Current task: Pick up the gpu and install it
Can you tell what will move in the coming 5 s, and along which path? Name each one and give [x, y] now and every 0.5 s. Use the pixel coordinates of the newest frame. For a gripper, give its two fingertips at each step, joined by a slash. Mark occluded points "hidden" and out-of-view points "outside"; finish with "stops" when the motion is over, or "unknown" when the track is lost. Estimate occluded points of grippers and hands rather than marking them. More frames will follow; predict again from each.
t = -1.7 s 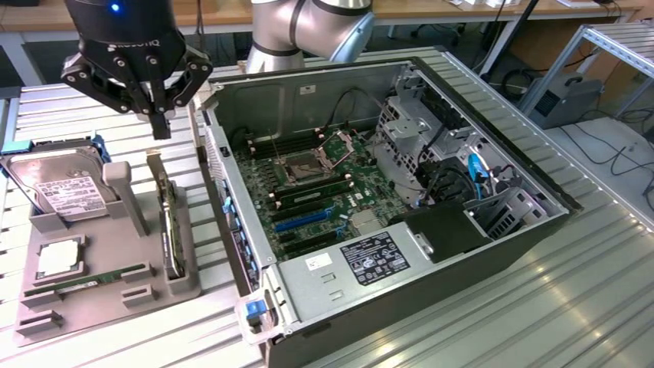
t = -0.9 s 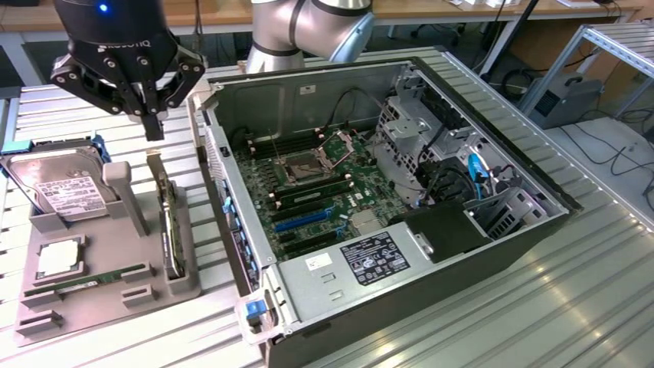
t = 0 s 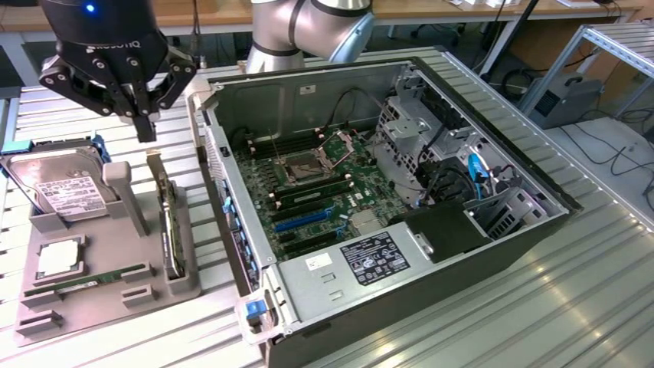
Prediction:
gripper: [145, 140]/[149, 140] [143, 143]/[147, 142] [143, 148]/[147, 147] [143, 153]/[147, 152] [143, 155]/[147, 154] [144, 157]/[148, 156] [144, 158]/[148, 158] [144, 161]/[148, 161] [145, 163]/[149, 163] stops

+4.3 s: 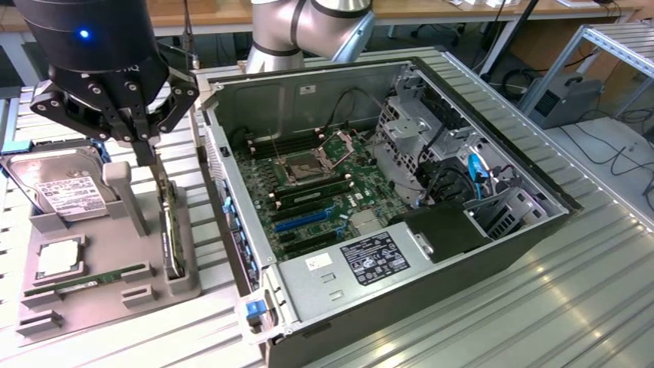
gripper: [145, 164]/[149, 164] [145, 166]/[149, 166] [145, 169]/[149, 169] [145, 171]/[149, 171] [146, 174]/[150, 174] [146, 178]/[150, 178] [147, 181]/[151, 181] [148, 184]/[152, 184] [148, 188]/[153, 187] [149, 191]/[153, 191] [149, 193]/[153, 192]

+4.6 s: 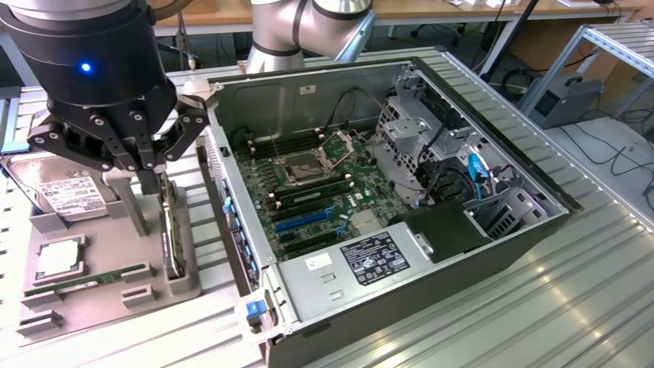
gripper: [149, 192]/[153, 191] [149, 193]/[153, 192] [149, 194]/[153, 193] [149, 195]/[153, 194] [149, 195]/[153, 195] [142, 197]/[162, 194] [138, 198]/[167, 193] stops

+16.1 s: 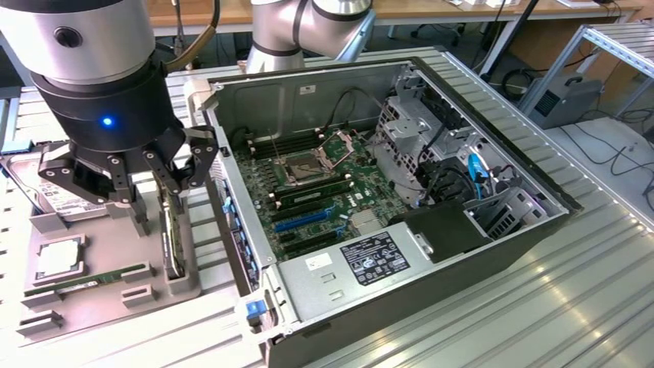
gripper: [146, 220]/[177, 213] [147, 221]/[177, 214] [147, 222]/[178, 215] [147, 223]/[178, 216] [148, 224]/[179, 217] [148, 225]/[179, 217] [150, 229]/[180, 222] [152, 235]/[181, 228] stops

